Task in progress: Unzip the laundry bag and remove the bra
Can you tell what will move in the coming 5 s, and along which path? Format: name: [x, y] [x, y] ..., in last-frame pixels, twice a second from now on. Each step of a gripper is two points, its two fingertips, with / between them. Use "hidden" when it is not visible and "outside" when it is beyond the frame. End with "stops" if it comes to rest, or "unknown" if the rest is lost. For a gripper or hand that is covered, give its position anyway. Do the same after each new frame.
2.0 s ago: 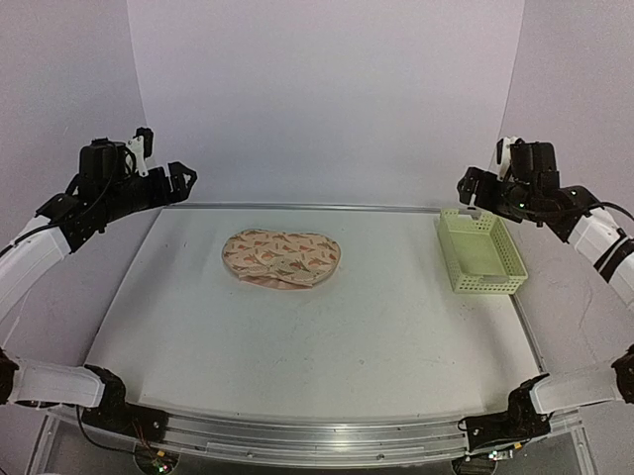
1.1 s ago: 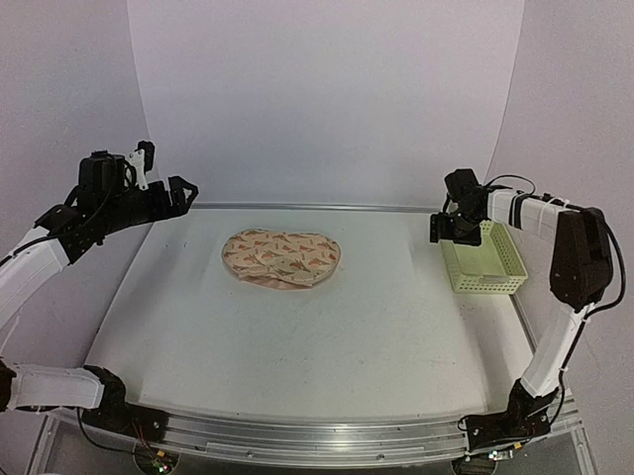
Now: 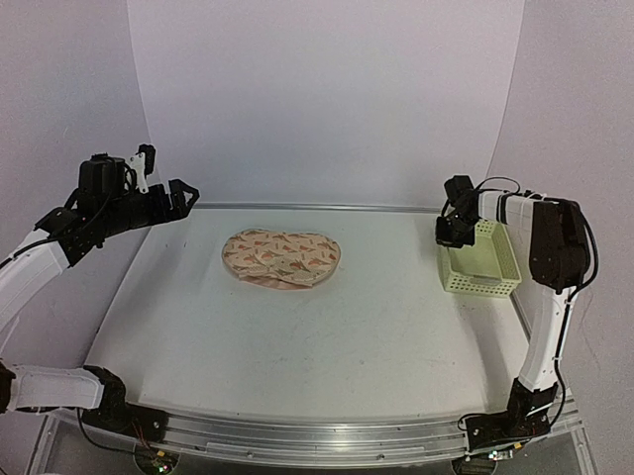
green plastic basket: [477, 256] [462, 259] [429, 265] [399, 270] stops
robot's left gripper: [163, 203]/[197, 194] [163, 203]/[197, 194] [165, 206]/[199, 197] [168, 206]/[201, 198] [166, 208]/[200, 200] [184, 255]/[213, 235] [219, 260]/[242, 242] [229, 251]/[249, 235] [226, 230]/[248, 219] [231, 244]/[253, 234] [243, 243]/[248, 240]
robot's right gripper: [446, 244]/[447, 244] [434, 247]/[435, 247] [397, 258]/[399, 258] [363, 269]/[365, 269] [353, 265]/[368, 262] [336, 233]/[358, 230] [345, 228]/[370, 226] [359, 236]/[385, 234] [359, 237]/[385, 236] [360, 242]/[386, 241] [358, 246]/[384, 245]

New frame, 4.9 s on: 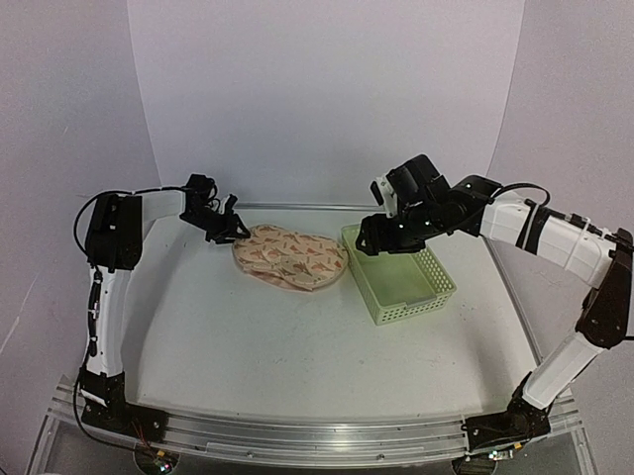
pink patterned laundry bag: [289, 257] [283, 266] [268, 281] [271, 295] [269, 298] [266, 297] [282, 285] [288, 274] stops
robot's left gripper: [242, 241]/[250, 237] [232, 255]/[233, 255] [216, 272]/[217, 271] [213, 287]/[214, 286] [214, 304]/[216, 302] [222, 330]/[233, 322] [262, 338]/[278, 330] [298, 320]/[321, 311] [255, 272]/[280, 263] [244, 228]/[267, 220] [281, 224]/[286, 221]
robot's right gripper: [358, 245]/[384, 244] [344, 259]/[368, 257] [315, 287]/[322, 285] [313, 311]/[313, 311] [309, 315]/[309, 315] [310, 299]/[310, 299] [308, 278]/[309, 278] [313, 268]/[314, 268] [323, 248]/[329, 247] [298, 284]/[301, 283] [279, 294]/[279, 294]

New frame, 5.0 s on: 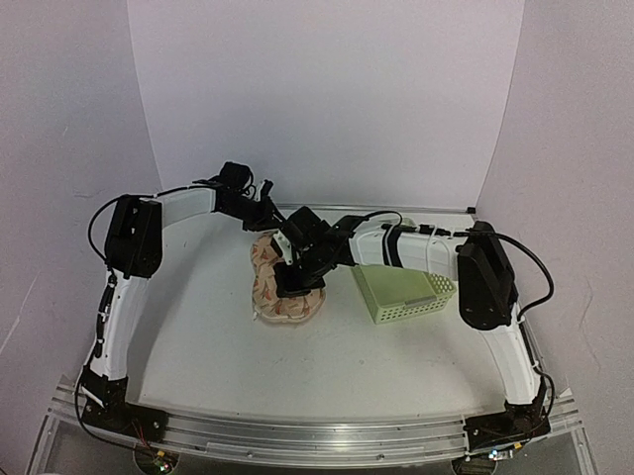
pink patterned laundry bag: [287, 277] [285, 284] [278, 289] [272, 290] [239, 285] [236, 285] stops
robot's left gripper: [282, 225]/[286, 223] [277, 255]/[277, 255] [253, 271]/[253, 271] [235, 282]/[235, 282] [197, 274]/[197, 274] [196, 263]/[205, 258] [210, 253]/[218, 249] [211, 269]/[220, 265] [212, 279]/[220, 276] [212, 283]/[220, 279] [212, 285]/[220, 282]
robot's right gripper: [279, 295]/[279, 295] [290, 305]/[290, 305] [305, 307]/[305, 307] [311, 293]/[311, 293] [293, 293]/[296, 292] [286, 328]/[303, 319] [266, 325]/[282, 314] [269, 319]/[283, 312] [269, 319]/[278, 315] [264, 323]/[273, 319] [265, 318]/[269, 317]

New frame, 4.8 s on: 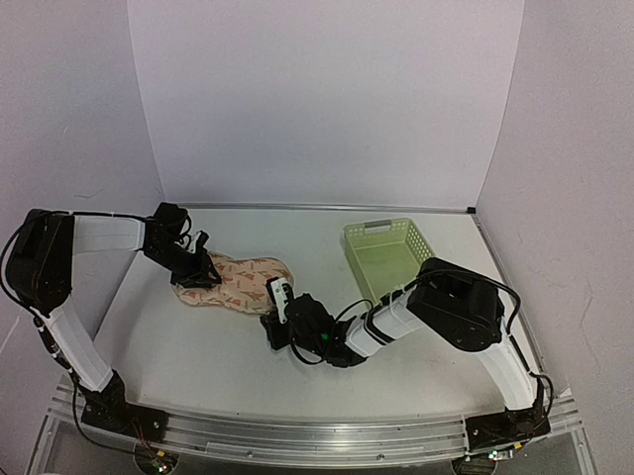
pink patterned laundry bag: [234, 283] [234, 283] [234, 283] [240, 287] [247, 292] [241, 291] [243, 292] [251, 293] [257, 296] [269, 293] [283, 285]
robot's left gripper: [212, 285]/[220, 282] [212, 285]/[220, 282] [212, 285]/[220, 282] [208, 281]/[226, 273] [210, 302]/[231, 283] [222, 314]/[236, 290] [234, 308]/[235, 307] [244, 308]/[245, 307] [245, 314]/[246, 313] [249, 309]/[250, 308] [260, 291]/[262, 289]
robot's right gripper: [263, 319]/[269, 316] [266, 319]/[269, 318] [268, 319]/[268, 319] [272, 334]/[272, 334] [264, 336]/[264, 336] [251, 331]/[251, 331] [252, 333]/[253, 333] [284, 339]/[284, 339] [313, 327]/[314, 327] [319, 329]/[320, 328] [304, 334]/[304, 334]

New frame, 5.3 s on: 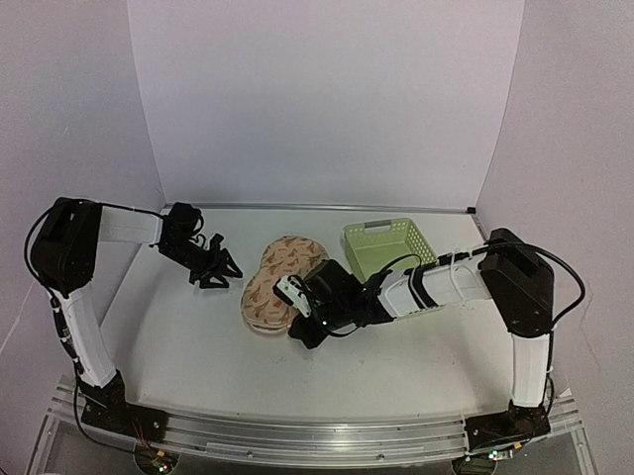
pink patterned laundry bag: [283, 283] [280, 278] [277, 277] [278, 279] [283, 284] [277, 295] [270, 292] [264, 296] [262, 298] [264, 296] [268, 294]
robot's left gripper: [230, 286]/[243, 276] [220, 306]/[237, 289] [230, 311]/[243, 288] [238, 310]/[246, 297] [241, 304]/[241, 303] [228, 309]/[229, 308] [214, 300]/[215, 299] [211, 283]/[212, 282] [191, 277]/[206, 263] [207, 315]/[225, 294] [222, 315]/[238, 292]
robot's right gripper: [292, 333]/[292, 333] [271, 323]/[271, 323] [261, 321]/[261, 321] [259, 324]/[260, 323] [272, 335]/[272, 335] [295, 330]/[295, 330] [292, 313]/[292, 313] [266, 316]/[266, 316] [260, 318]/[260, 318] [259, 316]/[259, 316] [268, 329]/[268, 329]

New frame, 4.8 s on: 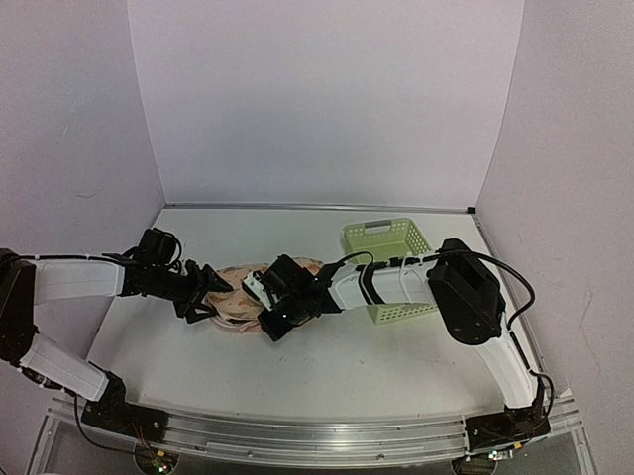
pink patterned laundry bag: [266, 294] [270, 293] [275, 293] [272, 297] [262, 299] [270, 288] [262, 288] [258, 285] [254, 277] stops
robot's left gripper: [216, 312]/[232, 289] [226, 318]/[240, 299] [237, 313]/[238, 311] [232, 315]/[234, 313] [214, 310]/[215, 309] [226, 285]/[228, 284] [219, 278]/[231, 270] [199, 272]/[217, 257] [213, 316]/[235, 288] [235, 311]/[253, 280] [244, 305]/[253, 290]
robot's right gripper: [265, 326]/[265, 326] [267, 325]/[267, 325] [275, 330]/[275, 330] [299, 324]/[299, 324] [322, 323]/[322, 323] [308, 337]/[308, 337] [291, 328]/[291, 328] [287, 331]/[287, 331] [267, 318]/[267, 318] [264, 317]/[264, 317] [269, 324]/[269, 324]

